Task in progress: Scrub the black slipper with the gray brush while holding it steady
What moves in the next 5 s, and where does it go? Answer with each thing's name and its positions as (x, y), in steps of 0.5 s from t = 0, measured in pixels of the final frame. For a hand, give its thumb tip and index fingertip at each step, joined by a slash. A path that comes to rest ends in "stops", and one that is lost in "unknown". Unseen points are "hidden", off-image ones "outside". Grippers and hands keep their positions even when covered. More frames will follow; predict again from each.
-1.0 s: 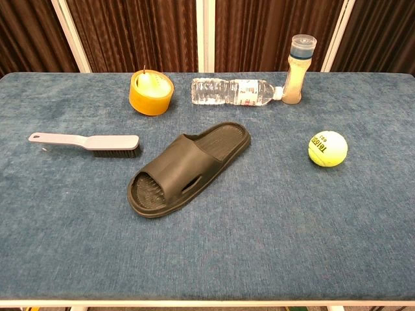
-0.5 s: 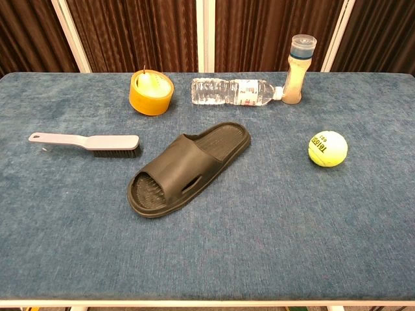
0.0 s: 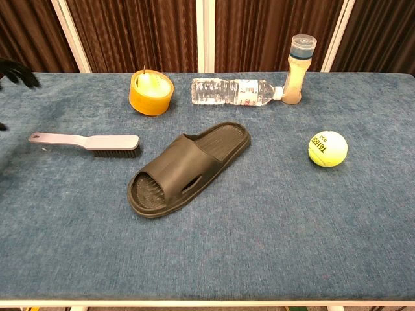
gray brush: (95, 144) (95, 144) (95, 144) (95, 144) (91, 143) (75, 65) (68, 78) (97, 133) (121, 138) (134, 141) (136, 152)
left robot hand: (6, 128)/(38, 86) (49, 156)/(72, 131) (54, 164)/(70, 143) (59, 172)/(73, 154) (67, 164)/(57, 153) (71, 95)/(44, 98) (62, 104)/(29, 107) (79, 145)/(43, 145) (101, 147)/(69, 146) (115, 149)/(84, 149) (122, 163)/(91, 161)
right robot hand: outside outside outside outside outside outside outside (267, 152)/(214, 111) (242, 157)/(196, 128) (235, 155)/(197, 132) (235, 155)/(197, 132)

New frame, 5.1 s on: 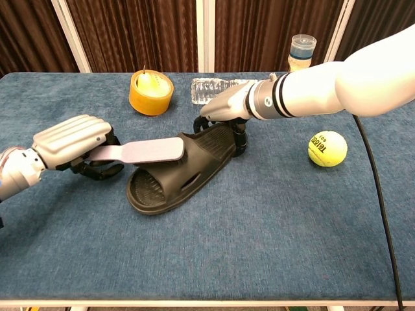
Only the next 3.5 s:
gray brush: (137, 154) (124, 150) (136, 141) (133, 173) (132, 146) (133, 161) (111, 140) (93, 138)
black slipper: (183, 167) (182, 167) (182, 169) (184, 169) (188, 167) (189, 168) stops
left robot hand: (123, 166)/(93, 164) (109, 160)/(76, 156) (123, 156)/(93, 153) (117, 183)/(86, 178) (118, 157)/(87, 154) (119, 175)/(87, 171) (94, 151)/(61, 150) (73, 149)/(50, 146)
right robot hand: (235, 155)/(196, 132) (234, 155)/(196, 132) (235, 155)/(196, 133) (237, 156)/(198, 133) (241, 154)/(202, 131) (242, 155)/(201, 130) (255, 149)/(205, 109) (290, 106)/(241, 51)

